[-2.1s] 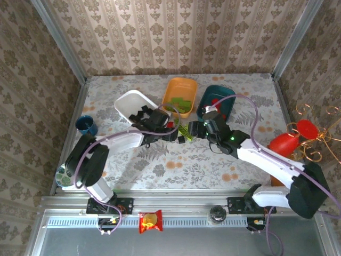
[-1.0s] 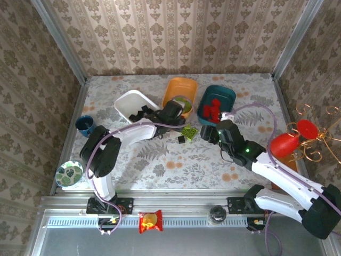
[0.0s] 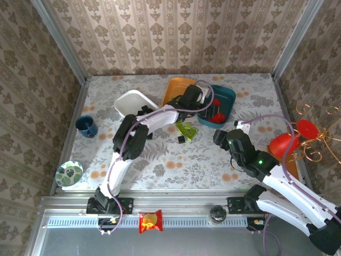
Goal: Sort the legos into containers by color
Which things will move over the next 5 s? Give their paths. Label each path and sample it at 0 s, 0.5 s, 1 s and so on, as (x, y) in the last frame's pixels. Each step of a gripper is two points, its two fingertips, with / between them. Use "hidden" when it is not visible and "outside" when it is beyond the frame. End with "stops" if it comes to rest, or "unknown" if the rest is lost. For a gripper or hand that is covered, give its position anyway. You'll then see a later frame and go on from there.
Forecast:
long green lego brick: (182, 129) hidden hidden hidden (175, 140) hidden hidden hidden hidden hidden (173, 97)
robot's left gripper: (205, 107)/(217, 109) (179, 103)/(195, 108) (143, 132)/(160, 135) (132, 136)/(150, 137) (130, 137)/(148, 137) (130, 136)/(148, 137) (130, 137)/(148, 137) (131, 139)/(149, 139) (135, 140)/(152, 141) (144, 133)/(155, 134) (149, 135)/(154, 136)
robot's right gripper: (219, 132)/(232, 136) (202, 135)/(216, 137) (179, 138)/(190, 136) (173, 131)/(183, 129) (164, 141)/(175, 137) (165, 140)/(176, 134) (164, 136)/(168, 134) (171, 94)/(176, 94) (171, 94)/(183, 94) (175, 103)/(188, 103) (181, 102)/(194, 103)

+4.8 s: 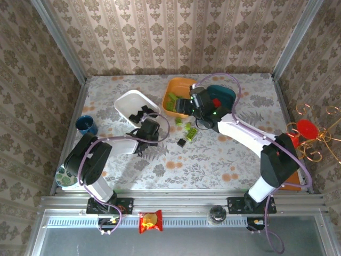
black lego brick: (181, 142) (181, 142) (181, 142) hidden hidden hidden hidden hidden (149, 119) stops
robot's left gripper: (148, 135)/(154, 135) (151, 125)/(156, 125) (137, 100)/(142, 99) (131, 97)/(147, 93) (131, 130)/(149, 129) (121, 138)/(140, 136) (119, 140)/(138, 138) (120, 140)/(139, 138) (125, 140)/(144, 138) stops
robot's right gripper: (179, 103)/(192, 104) (186, 111)/(199, 113) (185, 130)/(198, 131) (183, 143)/(196, 145) (177, 140)/(190, 143) (179, 142)/(185, 143) (140, 112)/(145, 111) (137, 111)/(149, 108) (177, 127)/(191, 128) (186, 132)/(199, 135) (192, 135)/(199, 137)

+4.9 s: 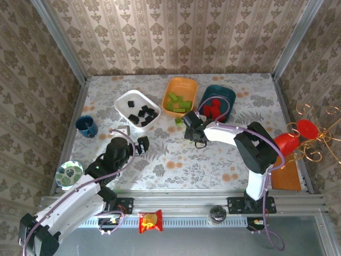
robot's left gripper: (126, 138)/(144, 137) (128, 138)/(146, 137) (133, 139)/(150, 138) (155, 132)/(169, 134) (180, 127)/(190, 129) (183, 126)/(191, 129) (185, 126)/(189, 127) (184, 103)/(188, 103) (179, 97)/(190, 98) (164, 96)/(182, 99) (133, 138)/(151, 139)
robot's right gripper: (190, 134)/(199, 136) (190, 131)/(196, 132) (179, 98)/(185, 99) (185, 102)/(198, 104) (202, 125)/(215, 128) (207, 126)/(219, 130) (208, 128)/(220, 132) (207, 131)/(220, 135) (197, 137)/(211, 139) (177, 130)/(189, 130) (172, 124)/(183, 124)

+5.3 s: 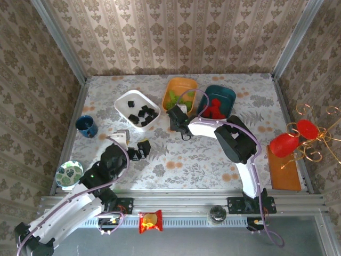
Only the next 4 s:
red plastic goblet: (292, 139) (292, 139) (292, 139) (292, 139) (292, 139) (292, 139) (292, 139) (303, 132) (307, 129)
robot's left gripper: (129, 139)/(147, 140) (128, 140)/(146, 141) (128, 140)/(146, 140) (121, 137)/(140, 135) (114, 131)/(133, 128) (102, 119)/(121, 119) (103, 123)/(121, 123) (99, 121)/(118, 120) (99, 120)/(118, 120)
robot's right gripper: (175, 123)/(184, 123) (177, 126)/(182, 125) (176, 101)/(181, 100) (174, 95)/(190, 95) (202, 113)/(221, 115) (211, 115)/(231, 118) (222, 119)/(243, 121) (237, 121)/(257, 124) (229, 121)/(248, 122)

